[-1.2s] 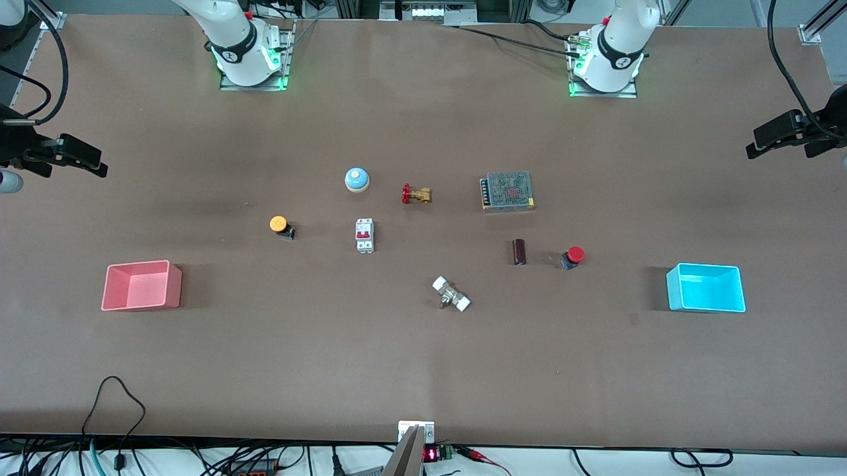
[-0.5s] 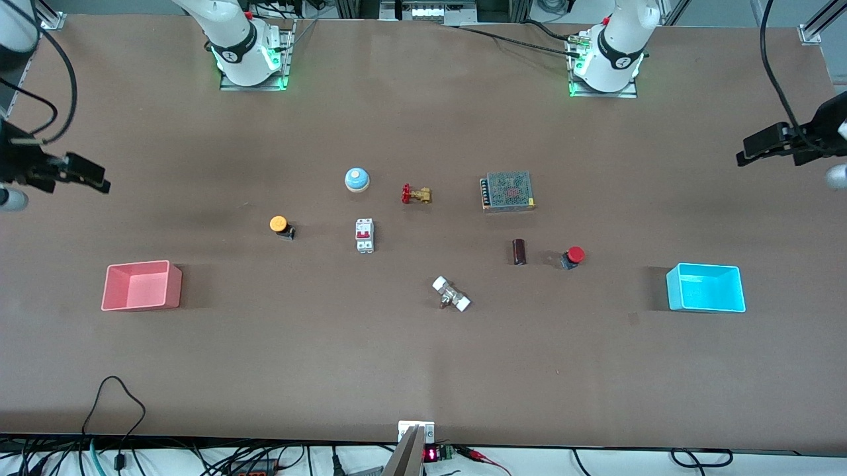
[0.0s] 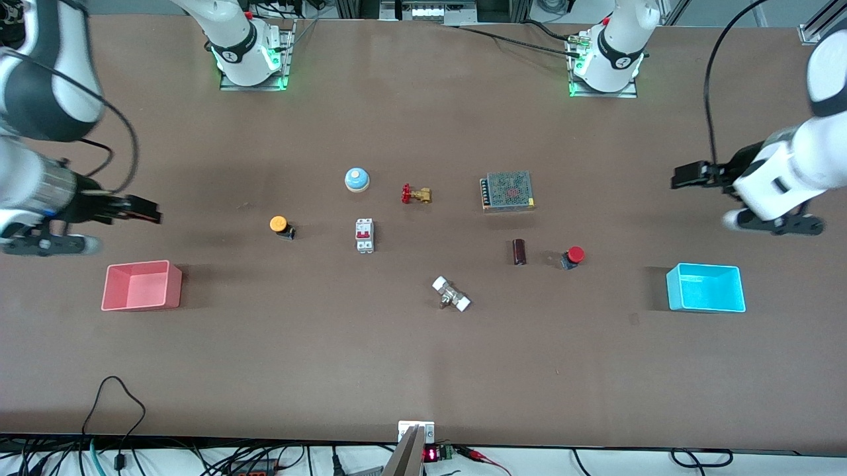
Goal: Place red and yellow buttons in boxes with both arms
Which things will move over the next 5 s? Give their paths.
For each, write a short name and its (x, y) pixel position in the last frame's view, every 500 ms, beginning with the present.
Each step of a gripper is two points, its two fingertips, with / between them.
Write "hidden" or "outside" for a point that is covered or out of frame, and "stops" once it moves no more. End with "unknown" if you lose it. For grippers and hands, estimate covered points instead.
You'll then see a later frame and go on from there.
yellow push button: (282, 227) (282, 227) (282, 227) (282, 227) (282, 227) (282, 227) (282, 227) (282, 227) (255, 235) (196, 251) (147, 266)
red push button: (573, 258) (573, 258) (573, 258) (573, 258) (573, 258) (573, 258) (573, 258) (576, 260) (612, 271) (668, 276) (713, 281)
robot's left gripper: (675, 183)/(722, 188) (641, 214)/(685, 218) (591, 248)/(631, 246) (565, 252)/(602, 248) (555, 247)/(589, 243) (559, 250)/(587, 246) (564, 252)/(584, 250) (568, 254)/(583, 252) (598, 268)/(614, 265) (676, 275)/(694, 275) (718, 272)/(736, 274)
robot's right gripper: (112, 220)/(157, 219) (225, 225)/(266, 229) (260, 230)/(297, 235) (262, 226)/(297, 232) (264, 220)/(297, 228) (264, 223)/(294, 230) (268, 225)/(292, 231) (273, 224)/(293, 230) (276, 227)/(290, 231) (197, 256)/(214, 260) (137, 268)/(154, 267)

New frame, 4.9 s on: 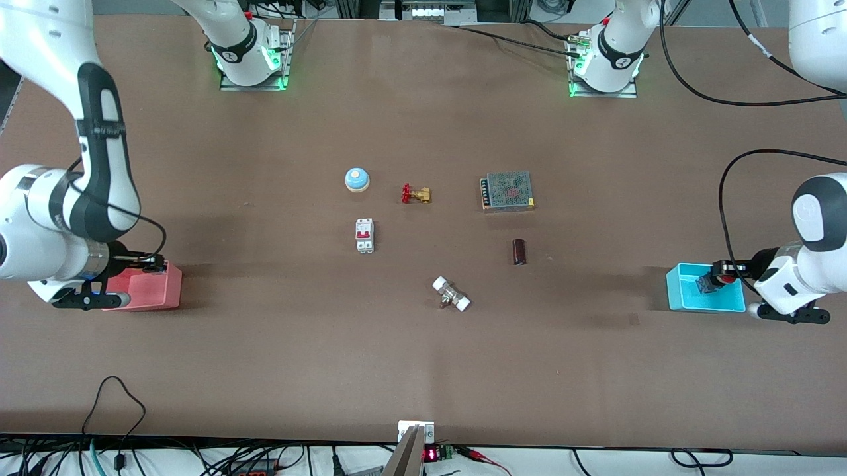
yellow push button: (150, 263) (136, 275) (135, 281) (140, 284) stops
robot's left gripper: (713, 272)/(731, 273) (714, 275)/(731, 277) (704, 278)/(721, 280) (700, 279)/(722, 282) (704, 296)/(739, 301) (697, 296)/(742, 298) (722, 265)/(774, 266) (744, 205)/(801, 206) (729, 178)/(786, 180) (732, 170)/(789, 172) (743, 173)/(800, 174)
robot's right gripper: (143, 263)/(160, 263) (124, 280)/(141, 278) (124, 285)/(141, 283) (133, 285)/(149, 284) (134, 286)/(156, 284) (109, 281)/(148, 279) (98, 255)/(139, 258) (110, 226)/(153, 234) (37, 188)/(87, 194) (37, 179)/(88, 182) (32, 169)/(84, 172)

